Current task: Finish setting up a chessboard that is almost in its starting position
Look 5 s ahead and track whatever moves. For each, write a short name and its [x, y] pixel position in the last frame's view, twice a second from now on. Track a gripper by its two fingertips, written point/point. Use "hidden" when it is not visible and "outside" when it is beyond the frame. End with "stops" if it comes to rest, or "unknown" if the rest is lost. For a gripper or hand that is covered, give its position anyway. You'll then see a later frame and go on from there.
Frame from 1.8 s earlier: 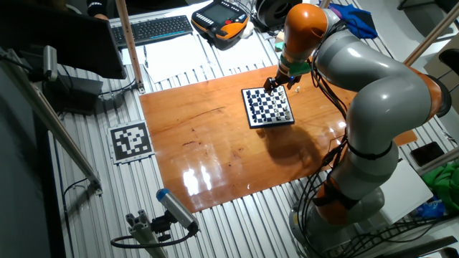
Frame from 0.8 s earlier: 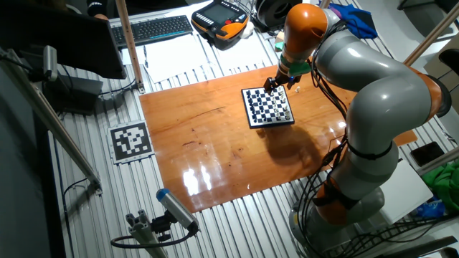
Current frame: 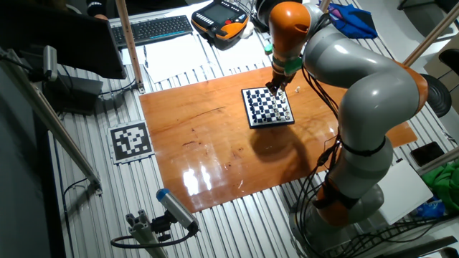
gripper: [273, 95]/[282, 90] [276, 94]/[279, 92] [277, 93]/[277, 93] [279, 91]/[279, 91] [286, 81]/[286, 81] [298, 75]/[298, 75] [303, 74]/[303, 74] [303, 74]/[303, 74] [304, 74]/[304, 74] [304, 73]/[311, 71] [299, 77]/[308, 73]

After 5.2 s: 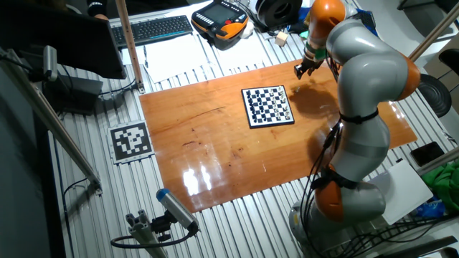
gripper: [298, 79]/[307, 76] [296, 82]/[305, 79] [295, 87]/[304, 83] [296, 88]/[301, 86] [296, 88]/[301, 86] [296, 88]/[301, 87] [296, 88]/[300, 87] [297, 88]/[299, 87] stops

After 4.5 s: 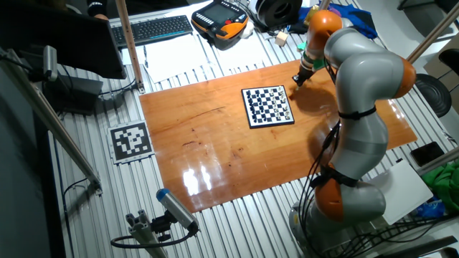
small white chess piece: [298, 87] [295, 90] [293, 93] [292, 93] [291, 93] [290, 94] [288, 97] [286, 99] [284, 101] stops
gripper: [298, 85]/[298, 85] [297, 84]/[298, 84] [295, 90]/[295, 90] [291, 91]/[292, 91] [291, 91]/[292, 91] [291, 92]/[291, 92] [288, 95]/[288, 95] [287, 97]/[287, 96] [286, 100]/[286, 99] stops

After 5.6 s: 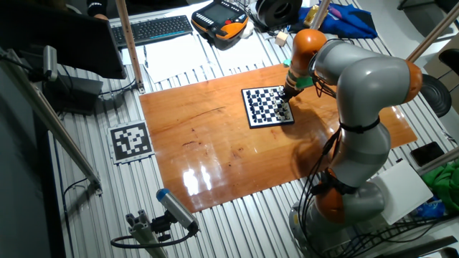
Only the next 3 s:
gripper: [285, 101]/[285, 101] [285, 101]/[285, 101] [284, 102]/[286, 101] [285, 100]/[286, 100] [290, 95]/[292, 94] [298, 87]/[298, 87] [299, 87]/[299, 87]

